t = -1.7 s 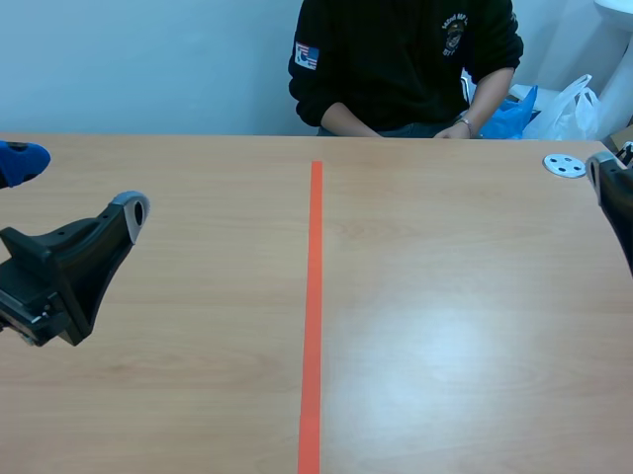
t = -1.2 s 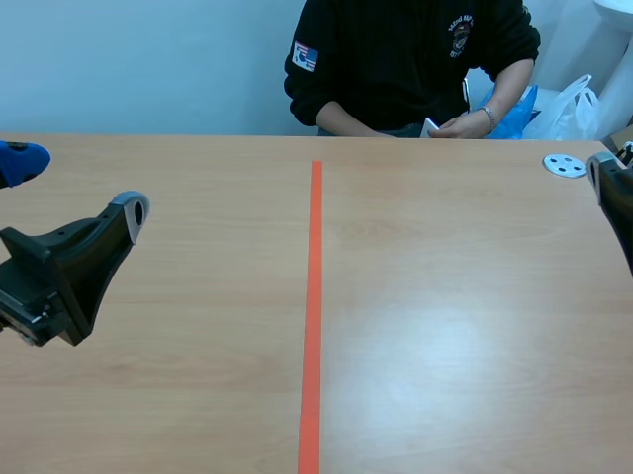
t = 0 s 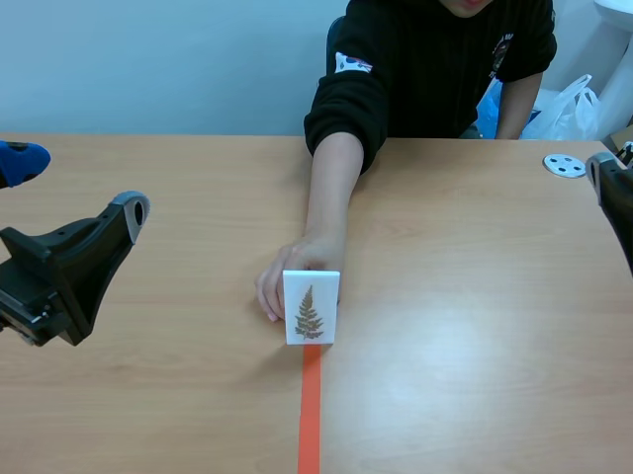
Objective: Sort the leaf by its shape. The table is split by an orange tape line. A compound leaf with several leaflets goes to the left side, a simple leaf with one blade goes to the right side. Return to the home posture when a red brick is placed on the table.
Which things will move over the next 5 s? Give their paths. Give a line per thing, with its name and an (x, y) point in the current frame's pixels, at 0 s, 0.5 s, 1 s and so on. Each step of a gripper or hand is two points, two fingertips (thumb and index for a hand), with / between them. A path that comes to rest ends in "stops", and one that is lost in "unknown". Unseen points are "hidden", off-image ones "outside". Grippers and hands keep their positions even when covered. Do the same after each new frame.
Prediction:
white card with fern leaf: (311, 307) (311, 306) (311, 305) (311, 305) (311, 305) (311, 305) (310, 307) (312, 305) (401, 263) (558, 272) hidden
white card with round leaf: hidden hidden hidden hidden hidden (496, 119) (493, 121) hidden (497, 111) (474, 121) (453, 131)
hand on the left: (334, 301)/(281, 318) (356, 200)/(322, 217) (370, 140)/(351, 157) (373, 142)/(360, 158) (375, 142)/(363, 158) (376, 142)/(365, 158) (373, 141)/(362, 157) (371, 141)/(359, 157) (374, 141)/(362, 157) (396, 140)/(390, 153) (409, 139)/(409, 151)
hand on the right: outside outside outside (489, 120)/(494, 130) (480, 124)/(484, 132) (488, 119)/(492, 124) (495, 118)/(499, 122) (483, 121)/(487, 128) (488, 116)/(492, 123) (476, 114)/(477, 121) (457, 119)/(456, 128)
robot's right gripper: (614, 161)/outside (607, 196)/outside (536, 270)/(616, 205) (440, 242)/(491, 179) (360, 283)/(399, 223) (292, 309)/(321, 266) (304, 301)/(319, 280) (310, 290)/(313, 286) (398, 217)/(402, 215) (591, 246)/(596, 245) outside

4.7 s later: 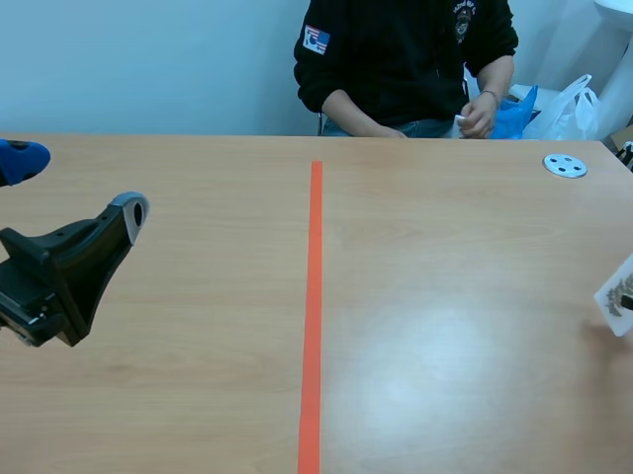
white card with round leaf: (459, 128) (449, 132) (440, 137) (428, 131) (415, 118) (402, 105) (334, 249) (307, 306) stops
hand on the left: (409, 139)/(408, 151) (409, 140)/(409, 151) (409, 140)/(409, 152) (405, 135)/(405, 147) (399, 126)/(397, 139) (394, 117)/(389, 130) (348, 242)/(311, 257) (334, 261)/(293, 277) (341, 208)/(314, 225) (348, 156)/(335, 172) (357, 144)/(347, 161)
hand on the right: (462, 115)/(460, 123) (453, 122)/(453, 130) (445, 129)/(447, 137) outside outside outside outside outside outside (487, 124)/(493, 130) (483, 128)/(489, 133)
robot's left gripper: (38, 157)/(123, 192) (39, 156)/(123, 195) (39, 156)/(123, 195) (39, 156)/(123, 195) (39, 156)/(123, 195) (39, 156)/(123, 195) (39, 157)/(123, 196) (39, 157)/(123, 196) (70, 229)/(139, 266) (168, 283)/(215, 327) (231, 275)/(272, 318)
robot's right gripper: outside outside outside outside outside (585, 155)/outside (587, 157)/outside (587, 163)/outside stops

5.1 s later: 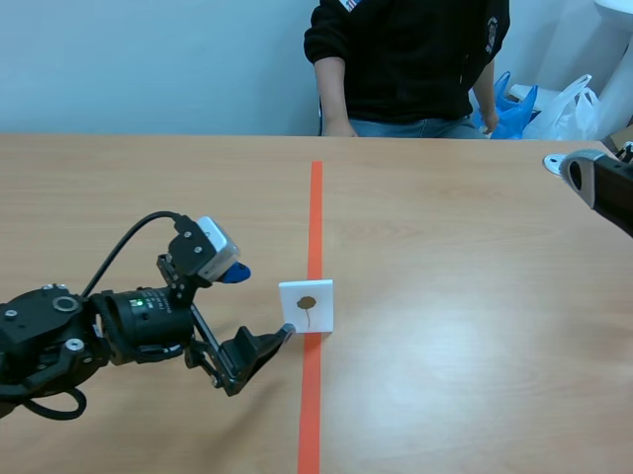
white card with round leaf: (307, 306) (307, 306) (307, 305) (304, 305) (268, 293) (129, 250) (8, 257) (0, 285) (8, 287) stops
hand on the right: (482, 128)/(488, 133) (489, 124)/(498, 127) (493, 137)/(506, 142) outside outside outside outside outside outside outside (464, 147)/(470, 159)
robot's left gripper: (249, 277)/(288, 323) (306, 274)/(336, 311) (316, 286)/(325, 296) (314, 289)/(315, 291) (282, 273)/(283, 273) (130, 237)/(131, 237) outside outside outside/(23, 268) outside/(38, 232) (37, 99)/(111, 133)

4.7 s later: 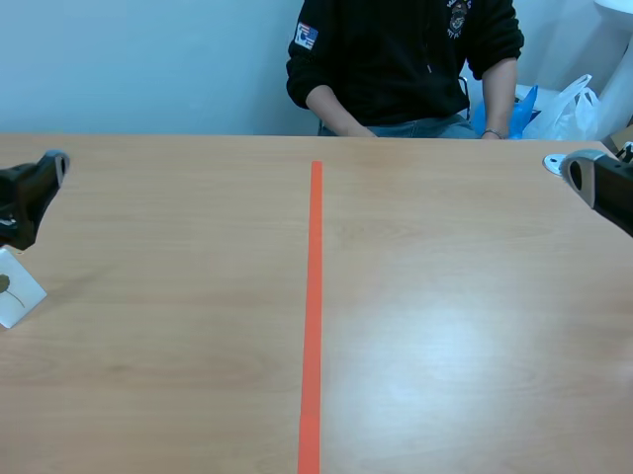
white card with maple leaf: hidden hidden (432, 133) (376, 215) (321, 297) (310, 313) stops
hand on the left: (383, 144)/(377, 159) outside (415, 130)/(413, 141) (381, 216)/(352, 221) (346, 302)/(291, 300) (350, 172)/(328, 179) (359, 136)/(345, 148) (366, 138)/(352, 151) stops
hand on the right: (478, 149)/(486, 161) (455, 146)/(460, 158) (467, 147)/(474, 158) outside outside outside outside (498, 137)/(507, 145) stops
robot's left gripper: outside/(49, 156) (46, 88)/(122, 124) (50, 101)/(123, 138) (50, 102)/(123, 138) (49, 105)/(122, 141) (68, 168)/(133, 199) (160, 262)/(197, 311) (246, 295)/(274, 346) (296, 286)/(328, 330) (304, 294)/(323, 319) (311, 303)/(314, 307)

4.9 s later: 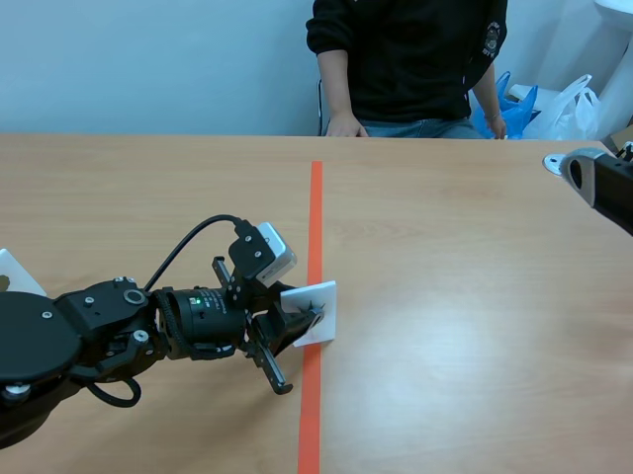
white card with maple leaf: (311, 313) (311, 312) (238, 281) (165, 250) (87, 264) (54, 288) stops
large white card with branching leaf: hidden hidden hidden (543, 126) (521, 122) (507, 119) (507, 119) (480, 112) (453, 106) (425, 140) (351, 220)
hand on the left: (369, 138)/(353, 152) (369, 138)/(353, 152) (367, 138)/(352, 152) (365, 137)/(351, 151) (361, 138)/(348, 152) (360, 139)/(348, 153) (360, 139)/(348, 153) (404, 130)/(396, 143) (447, 125)/(444, 136) (423, 161)/(409, 171) (363, 239)/(318, 249)
hand on the right: (494, 132)/(500, 140) (516, 143)/(538, 146) (530, 129)/(548, 133) (544, 115)/(557, 119) (532, 104)/(538, 111) (522, 102)/(524, 112) (523, 104)/(525, 114) (493, 94)/(496, 104) (463, 85)/(469, 95) (466, 100)/(475, 109) (472, 134)/(480, 144)
robot's left gripper: (310, 303)/(314, 308) (312, 301)/(315, 305) (310, 295)/(310, 295) (212, 217)/(212, 217) (68, 256)/(69, 256) (51, 274)/(56, 275) (26, 268)/(81, 281) (56, 177)/(113, 205) (62, 103)/(134, 144) (69, 105)/(141, 146) (69, 89)/(144, 132)

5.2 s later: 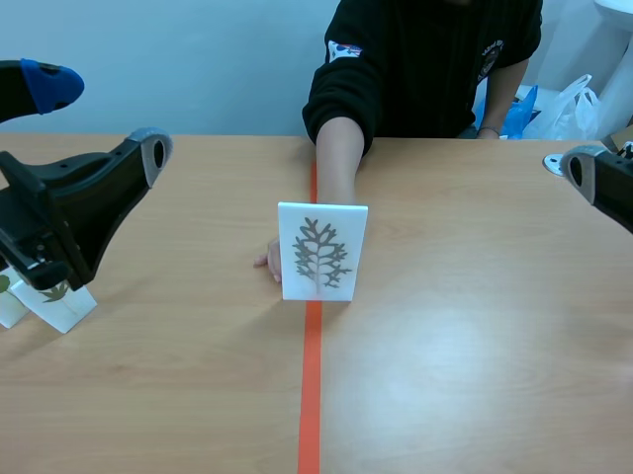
large white card with branching leaf: (321, 252) (319, 252) (319, 252) (319, 252) (319, 252) (319, 252) (319, 252) (319, 252) (320, 245) (368, 193) (528, 178)
red toy brick: hidden hidden hidden hidden hidden hidden hidden hidden (571, 130) (518, 115) hidden
hand on the left: (339, 271)/(282, 280) (366, 223)/(282, 230) (363, 143)/(349, 158) (357, 148)/(346, 164) (357, 148)/(346, 164) (357, 148)/(346, 164) (354, 148)/(343, 164) (367, 142)/(352, 158) (382, 140)/(367, 155) (393, 136)/(381, 149) (392, 136)/(381, 147)
hand on the right: (475, 147)/(483, 158) (473, 146)/(481, 157) (471, 142)/(479, 154) (462, 139)/(471, 150) (464, 139)/(472, 150) (464, 139)/(472, 150) (490, 118)/(492, 127) (524, 140)/(537, 145) (556, 137)/(571, 134) (514, 109)/(526, 118) (467, 132)/(477, 142)
robot's left gripper: (69, 86)/(144, 129) (69, 86)/(144, 129) (69, 87)/(144, 130) (51, 77)/(131, 121) (34, 67)/(117, 111) (18, 58)/(103, 104) (19, 63)/(103, 108) stops
robot's right gripper: (587, 159)/outside (587, 165)/outside (601, 170)/outside (503, 181)/(544, 141) (416, 218)/(444, 179) (351, 244)/(376, 203) (319, 255)/(344, 213) (322, 239)/(336, 218) (332, 226)/(334, 223) (365, 188)/(368, 186) (546, 144)/(551, 143)

